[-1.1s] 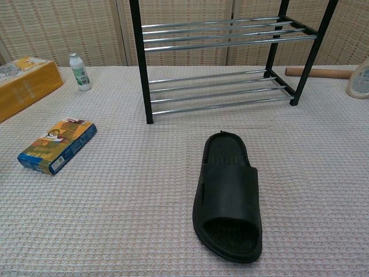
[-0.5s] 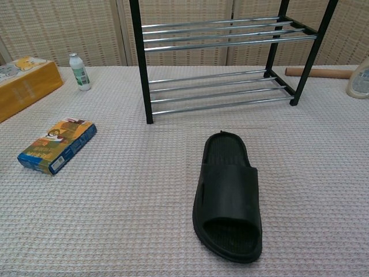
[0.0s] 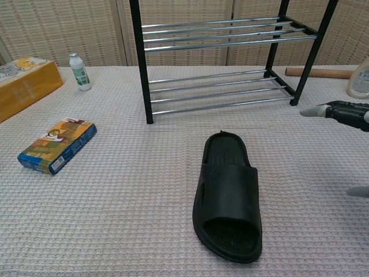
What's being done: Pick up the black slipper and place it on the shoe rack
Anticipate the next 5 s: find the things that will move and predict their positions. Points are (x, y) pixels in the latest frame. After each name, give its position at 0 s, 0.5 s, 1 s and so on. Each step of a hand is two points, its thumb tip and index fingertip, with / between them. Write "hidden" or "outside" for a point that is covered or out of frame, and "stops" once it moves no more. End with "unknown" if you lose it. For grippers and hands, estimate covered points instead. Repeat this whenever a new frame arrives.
black slipper: (227, 197) (225, 197) (211, 194) (191, 179) (191, 179) (191, 179) (191, 179) (192, 176) (201, 153) (228, 108) (233, 88)
five-fingered robot hand: (348, 192)/(300, 113) (277, 209)/(224, 137) (231, 217)/(177, 146) (190, 186)/(147, 115) (230, 167)/(189, 103) (250, 179)/(205, 126) (241, 187)/(198, 138) (238, 184)/(199, 139) (241, 160)/(214, 124) (262, 123)/(244, 87) (258, 106)/(251, 75)

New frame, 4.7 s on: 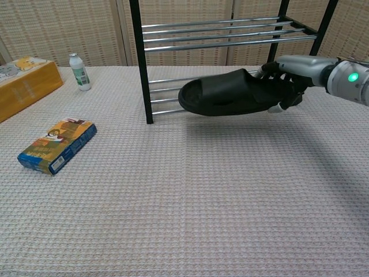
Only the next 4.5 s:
black slipper: (238, 94) (229, 84) (226, 78) (218, 77) (214, 85) (215, 88) (215, 88) (211, 87) stops
five-fingered robot hand: (269, 111)/(255, 77) (251, 102)/(248, 73) (244, 97)/(248, 68) (238, 94)/(241, 65) (234, 101)/(234, 69) (240, 113)/(234, 72) (252, 124)/(244, 81) (250, 133)/(239, 88) (246, 134)/(233, 89) (270, 123)/(255, 76)

